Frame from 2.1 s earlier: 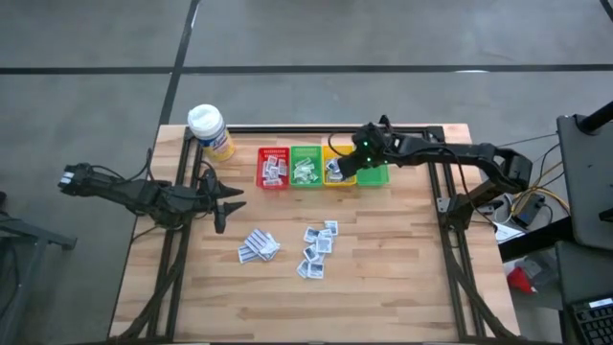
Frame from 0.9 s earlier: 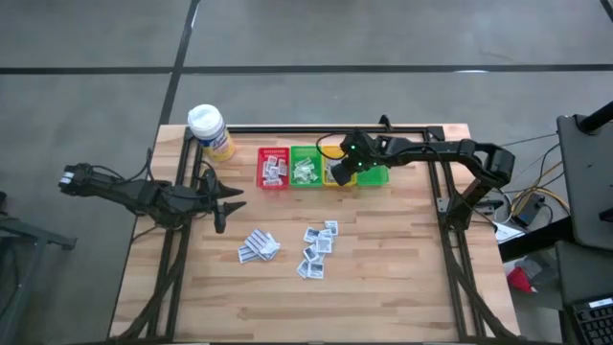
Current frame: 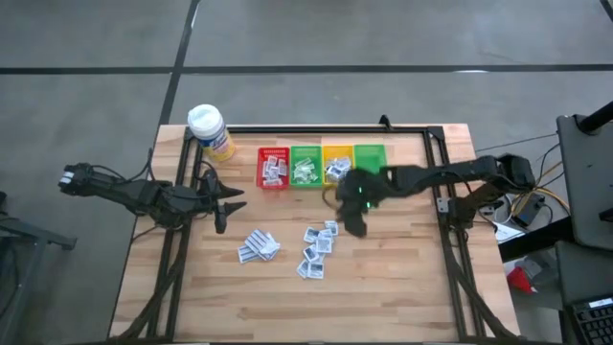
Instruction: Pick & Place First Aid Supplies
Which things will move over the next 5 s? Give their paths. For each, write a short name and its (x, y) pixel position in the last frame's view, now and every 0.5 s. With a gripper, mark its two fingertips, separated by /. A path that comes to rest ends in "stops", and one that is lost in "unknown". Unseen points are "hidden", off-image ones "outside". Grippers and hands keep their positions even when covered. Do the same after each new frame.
robot's right gripper: (335, 219)/(336, 213) (336, 244)/(334, 238) (332, 250)/(329, 243) (329, 258)/(326, 251) (323, 241)/(320, 235) stops

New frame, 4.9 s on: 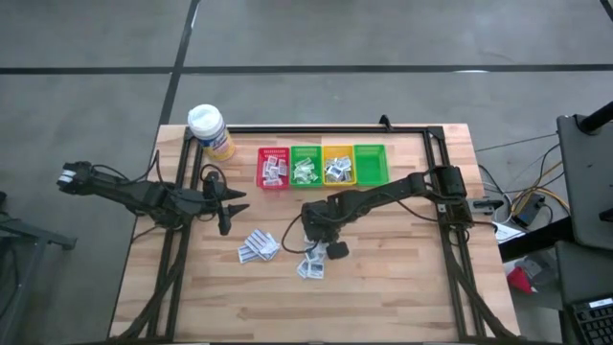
white square sachet: (323, 245) (324, 245) (324, 244) (328, 228) (332, 203) (333, 200) (333, 200) (333, 200) hidden hidden hidden
robot's right gripper: (319, 239)/(319, 239) (322, 240)/(322, 240) (324, 239)/(324, 239) (326, 236)/(326, 236) (335, 199)/(335, 199) (337, 157)/(337, 157) (331, 175)/(331, 175) (331, 191)/(328, 186) (340, 214)/(333, 204) (336, 211)/(329, 201) (337, 209)/(330, 199)

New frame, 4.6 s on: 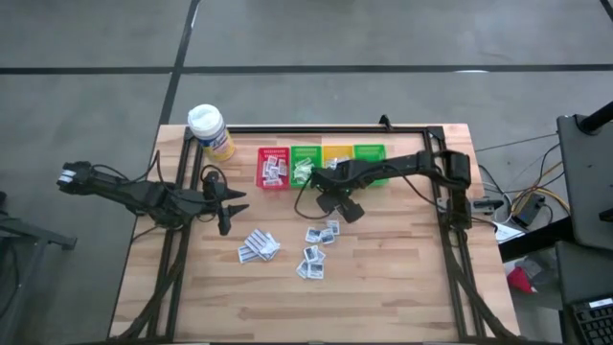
white square sachet: hidden hidden hidden hidden hidden hidden (327, 207) (332, 188) (336, 170) stops
robot's right gripper: (337, 208)/(329, 198) (338, 210)/(331, 200) (339, 214)/(334, 207) (341, 219)/(339, 217) (338, 219)/(338, 219) (335, 216)/(335, 216) (315, 190)/(315, 190) (329, 139)/(329, 139) (335, 147)/(335, 147) (337, 162)/(337, 162) (338, 167)/(339, 163)

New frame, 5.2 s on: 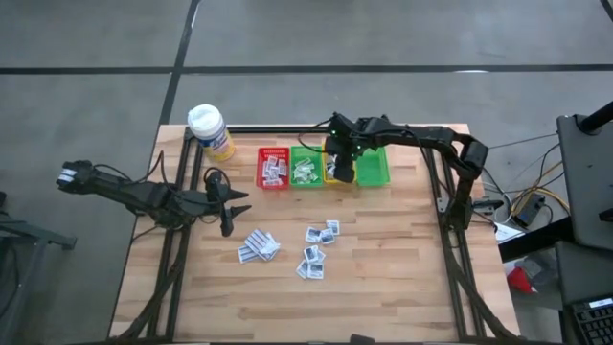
white square sachet: (313, 235) (313, 235) (313, 235) (313, 235) (312, 234) (311, 235) (314, 227) (323, 199) (332, 171) (336, 159) (338, 158)
robot's right gripper: (335, 166)/(336, 160) (332, 204)/(330, 196) (318, 227)/(317, 219) (319, 236)/(318, 228) (318, 238)/(317, 232) (317, 234)/(317, 234) (308, 227)/(308, 227) (311, 218)/(311, 218) (329, 176)/(329, 176) (353, 139)/(353, 139) (348, 148)/(348, 148)

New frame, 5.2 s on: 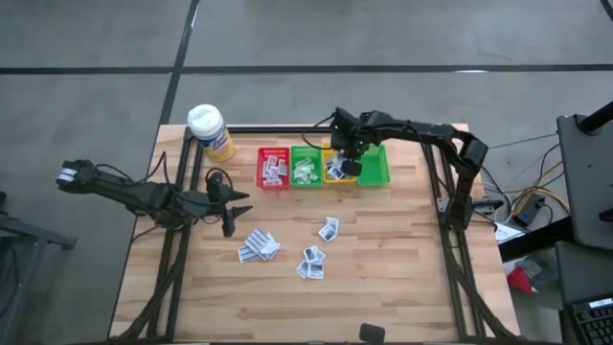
white square sachet: (328, 233) (328, 233) (328, 233) (328, 233) (328, 233) (328, 233) (328, 233) (327, 232) (326, 229) (324, 226) (322, 217)
robot's right gripper: (347, 155)/(347, 155) (344, 161)/(344, 161) (342, 162)/(342, 158) (338, 168)/(337, 161) (335, 211)/(331, 205) (325, 223)/(320, 218) (327, 235)/(320, 229) (325, 234)/(318, 228) (325, 231)/(319, 226) (321, 229)/(320, 228) (315, 222)/(315, 222)

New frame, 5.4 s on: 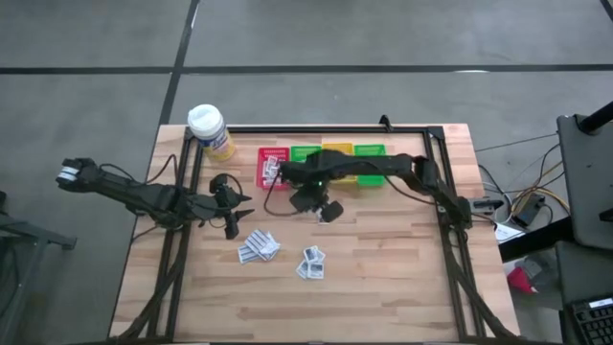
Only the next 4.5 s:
white square sachet: (320, 210) (325, 192) (330, 175) (334, 161) (334, 163) (334, 165) (334, 166) hidden hidden hidden
robot's left gripper: (251, 199)/(254, 210) (251, 199)/(254, 210) (251, 199)/(254, 210) (251, 199)/(254, 210) (251, 199)/(254, 210) (251, 199)/(254, 209) (251, 199)/(254, 210) (251, 199)/(254, 210) (251, 209)/(252, 219) (245, 208)/(245, 219)
robot's right gripper: (311, 207)/(311, 207) (319, 182)/(319, 182) (330, 162)/(330, 162) (334, 160)/(334, 160) (337, 162)/(337, 162) (335, 161)/(335, 159) (338, 167)/(337, 160) (331, 197)/(326, 190) (329, 211)/(323, 206) (323, 215)/(318, 211)

